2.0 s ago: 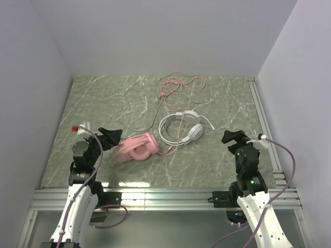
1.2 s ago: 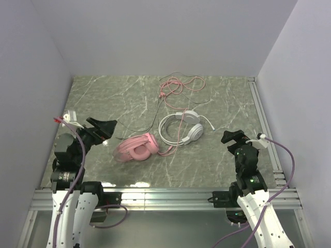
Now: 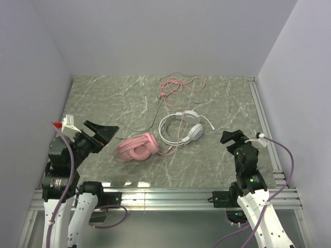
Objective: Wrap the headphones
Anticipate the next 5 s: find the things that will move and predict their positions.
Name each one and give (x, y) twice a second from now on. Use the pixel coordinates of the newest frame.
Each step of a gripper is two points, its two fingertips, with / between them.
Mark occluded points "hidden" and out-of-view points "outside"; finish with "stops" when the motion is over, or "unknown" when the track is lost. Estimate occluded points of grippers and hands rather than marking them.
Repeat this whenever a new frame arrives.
pink headphones: (137, 148) (137, 148) (137, 148) (137, 148) (138, 139) (138, 137) (138, 137) (138, 137) (139, 136) (141, 133) (152, 127)
pink headphone cable: (179, 101) (179, 101) (179, 101) (179, 101) (177, 103) (176, 104) (176, 104) (176, 104) (175, 105) (173, 105) (173, 103)
left gripper: (119, 127)/(106, 144) (114, 132)/(109, 145) (122, 140)/(118, 155) (128, 140)/(123, 155) (123, 115)/(114, 131) (124, 106)/(114, 121) (119, 117)/(109, 133) (124, 116)/(118, 134) (127, 114)/(123, 127) (130, 112)/(129, 115) (150, 109)/(148, 111)

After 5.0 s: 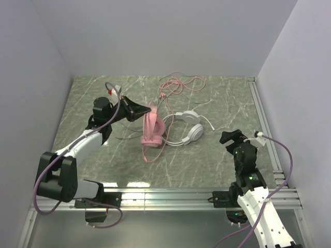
pink headphones: (153, 127) (142, 123) (114, 130) (107, 133) (115, 135) (126, 146) (123, 143) (125, 132) (125, 132) (125, 133) (123, 137)
pink headphone cable: (173, 103) (172, 101) (164, 103) (161, 104) (164, 104) (165, 107) (165, 108) (167, 103) (166, 106) (166, 107) (166, 111)
left gripper: (151, 109)/(149, 111) (130, 112)/(129, 114) (120, 116)/(118, 118) (116, 119)/(114, 121) (129, 123)/(126, 125) (136, 131)/(134, 134) (119, 122)/(117, 126) (116, 108)/(104, 134) (121, 118)/(103, 132) (122, 129)/(105, 143) (119, 143)/(113, 158)

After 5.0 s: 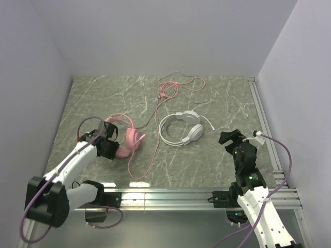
pink headphones: (123, 137) (137, 141) (137, 141) (137, 141) (137, 141) (144, 141) (142, 127) (142, 119) (139, 107) (139, 104) (142, 104)
pink headphone cable: (167, 111) (168, 112) (168, 112) (168, 112) (168, 112) (169, 110) (172, 107) (173, 104) (173, 100) stops
left gripper: (119, 144)/(114, 159) (129, 128)/(115, 152) (135, 124)/(118, 132) (140, 122)/(128, 120) (138, 127)/(128, 123) (131, 132)/(128, 130) (122, 125)/(119, 126) (123, 120)/(120, 123) (117, 113)/(115, 116) (116, 110)/(114, 113) (119, 109)/(117, 112)
right gripper: (219, 142)/(225, 148) (219, 142)/(225, 148) (219, 142)/(225, 148) (219, 142)/(225, 148) (219, 142)/(225, 148) (219, 142)/(225, 148) (218, 142)/(224, 148) (203, 136)/(215, 151) (181, 138)/(184, 151) (166, 133)/(159, 145) (155, 130)/(149, 140)

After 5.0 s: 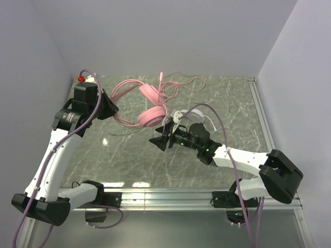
pink headphones: (142, 104) (143, 104) (144, 102) (145, 102) (145, 102) (146, 102) (146, 102) (147, 102) (145, 93) (143, 97) (153, 98)
pink headphone cable: (174, 99) (174, 99) (174, 99) (175, 99) (175, 99) (175, 99) (175, 99) (174, 102) (172, 103) (168, 103) (172, 102)
left gripper: (119, 109)/(117, 112) (121, 110)/(119, 112) (124, 107)/(122, 110) (124, 107)/(122, 110) (125, 107)/(123, 110) (126, 107)/(124, 110) (127, 107)/(125, 110) (130, 109)/(128, 112) (129, 103)/(127, 106) (126, 107)/(124, 111) (139, 106)/(137, 110)
right gripper: (155, 130)/(149, 140) (150, 130)/(145, 138) (154, 133)/(149, 143) (154, 130)/(149, 143) (154, 127)/(147, 139) (149, 133)/(148, 136) (147, 140)/(146, 141) (143, 150)/(142, 152) (139, 159)/(139, 161) (130, 153)/(130, 156) (139, 150)/(139, 151)

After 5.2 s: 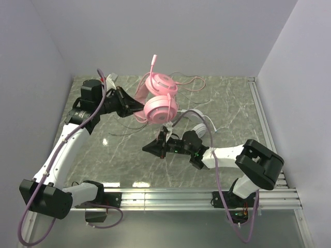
pink headphones: (157, 99) (157, 122) (169, 145) (169, 148) (163, 138) (156, 127) (154, 124) (153, 128) (151, 132) stops
pink headphone cable: (174, 102) (176, 100) (178, 100) (179, 99) stops
left gripper: (145, 106)/(143, 109) (146, 118)/(144, 121) (153, 130)/(151, 133) (150, 129)/(146, 133) (142, 125)/(139, 129) (130, 113)/(128, 118) (134, 110)/(131, 114) (138, 115)/(135, 118) (141, 119)/(138, 123) stops
right gripper: (142, 148)/(142, 150) (158, 137)/(158, 139) (162, 129)/(162, 131) (174, 123)/(174, 125) (182, 120)/(183, 122) (181, 120)/(182, 122) (178, 120)/(178, 122) (179, 116)/(179, 118) (179, 112)/(180, 114) (182, 110)/(183, 113) (186, 109)/(186, 111)

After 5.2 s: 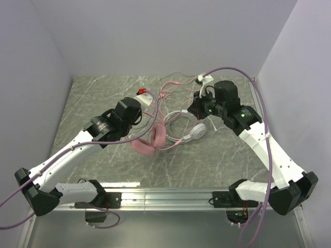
pink headphones: (148, 133) (151, 126) (156, 117) (161, 114) (162, 103) (161, 88) (162, 91) (163, 98) (164, 106) (162, 116) (160, 123)
pink headphone cable: (179, 97) (179, 96) (178, 96) (177, 97) (174, 99) (172, 100) (172, 101) (172, 103) stops
left gripper: (138, 120)/(136, 123) (140, 113)/(138, 117) (139, 110)/(137, 114) (140, 112)/(138, 116) (141, 107)/(139, 111) (141, 99)/(139, 103) (142, 100)/(140, 104) (142, 103)/(140, 107) (143, 108)/(141, 111) (142, 117)/(139, 119) (141, 122)/(139, 125)
right gripper: (187, 109)/(188, 111) (180, 113)/(180, 115) (163, 116)/(163, 118) (152, 103)/(152, 105) (149, 114)/(149, 116) (146, 140)/(146, 142) (150, 140)/(150, 142) (156, 135)/(156, 137) (164, 132)/(165, 134) (172, 119)/(173, 121) (178, 110)/(178, 112)

